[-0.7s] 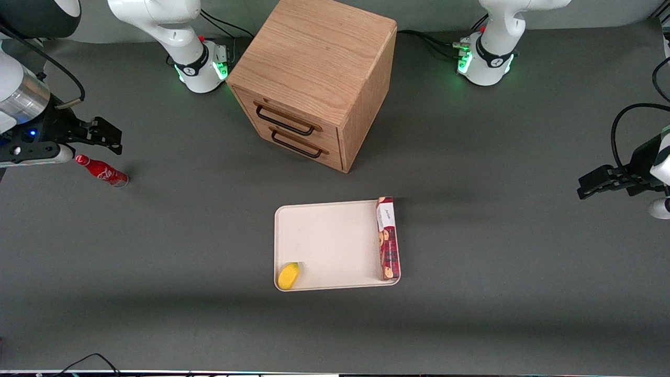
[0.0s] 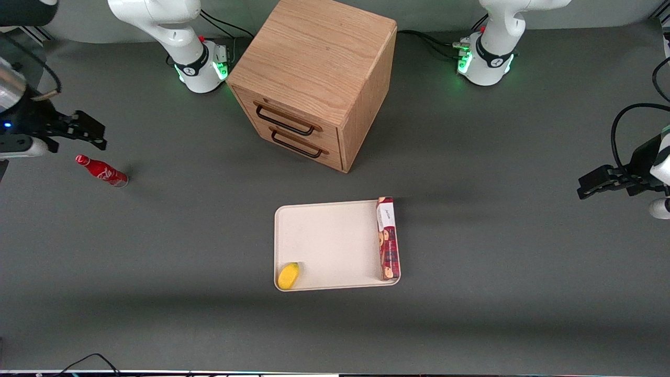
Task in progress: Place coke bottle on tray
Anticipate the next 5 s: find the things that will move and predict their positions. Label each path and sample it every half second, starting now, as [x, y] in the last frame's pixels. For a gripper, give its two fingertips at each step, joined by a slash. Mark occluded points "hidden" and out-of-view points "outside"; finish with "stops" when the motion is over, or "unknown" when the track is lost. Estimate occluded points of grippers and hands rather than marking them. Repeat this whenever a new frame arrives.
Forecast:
red coke bottle: [104, 172] [104, 172] [104, 172] [104, 172] [105, 172] [98, 174] [57, 166] [140, 162] [247, 189] [291, 217] [296, 222]
gripper: [63, 149]/[106, 146] [3, 145]/[42, 141] [53, 164]/[83, 161] [73, 164]/[100, 161] [84, 163]/[93, 162] [77, 165]/[87, 163] [19, 152]/[33, 148] [116, 145]/[131, 143] [239, 176]/[252, 178] [282, 203]/[292, 207] [287, 208]/[300, 213]

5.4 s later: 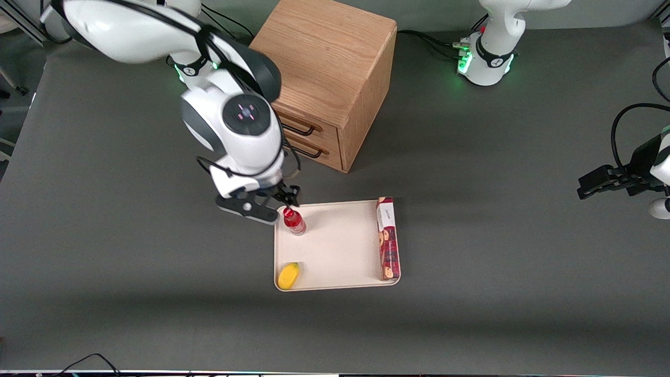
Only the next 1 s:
gripper: [254, 194]/[287, 204] [141, 143]/[186, 146] [74, 147]/[116, 147]

